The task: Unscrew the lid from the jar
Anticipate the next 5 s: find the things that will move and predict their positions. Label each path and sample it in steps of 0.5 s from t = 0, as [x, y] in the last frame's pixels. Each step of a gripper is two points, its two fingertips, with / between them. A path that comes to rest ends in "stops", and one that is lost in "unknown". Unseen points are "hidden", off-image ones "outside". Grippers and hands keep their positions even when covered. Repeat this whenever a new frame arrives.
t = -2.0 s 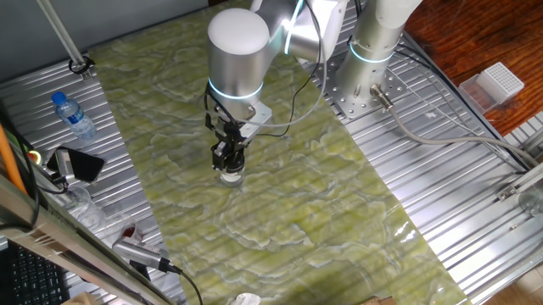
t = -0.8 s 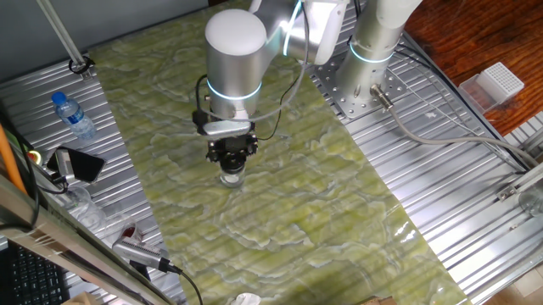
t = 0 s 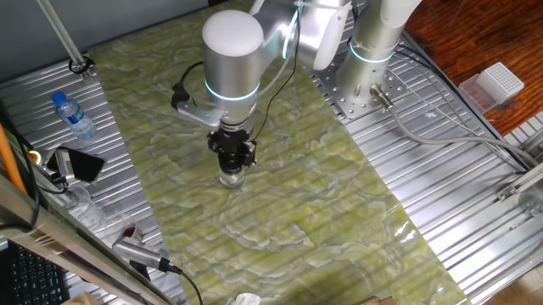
gripper: [242, 167]/[221, 157] [239, 170]/[223, 155] [238, 170]/[224, 154] [241, 171]/[222, 149] [242, 170]/[219, 146] [241, 168]/[218, 143] [234, 169]/[209, 145] [234, 170]/[209, 147] [234, 171]/[209, 149] [236, 173]/[210, 151] [238, 172]/[216, 153]

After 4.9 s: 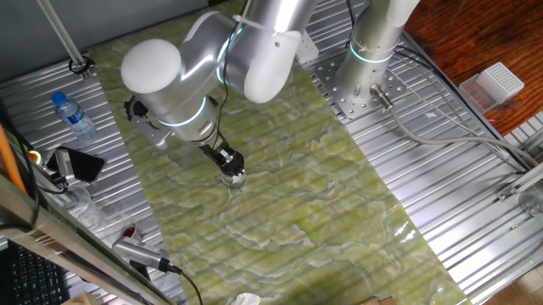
gripper: [239, 172]/[214, 151] [239, 170]/[218, 153] [239, 169]/[221, 154] [239, 168]/[221, 156] [240, 167]/[221, 156] [241, 165]/[220, 157] [241, 163]/[219, 159] [242, 161]/[219, 161] [242, 159]/[219, 163] [240, 156]/[219, 166] [239, 154]/[220, 167]

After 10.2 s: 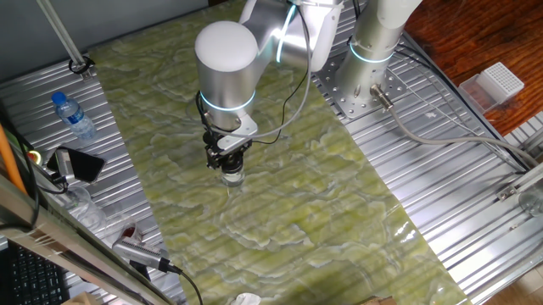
gripper: [239, 154]/[220, 167] [241, 154]/[219, 168] [244, 151]/[215, 168] [244, 151]/[217, 165] [240, 153]/[221, 161] [238, 153]/[225, 158] [236, 154]/[228, 157] stops

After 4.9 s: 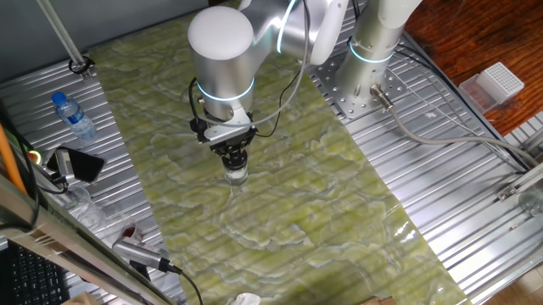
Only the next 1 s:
gripper: [237, 151]/[229, 154] [240, 149]/[226, 155] [250, 144]/[217, 152]

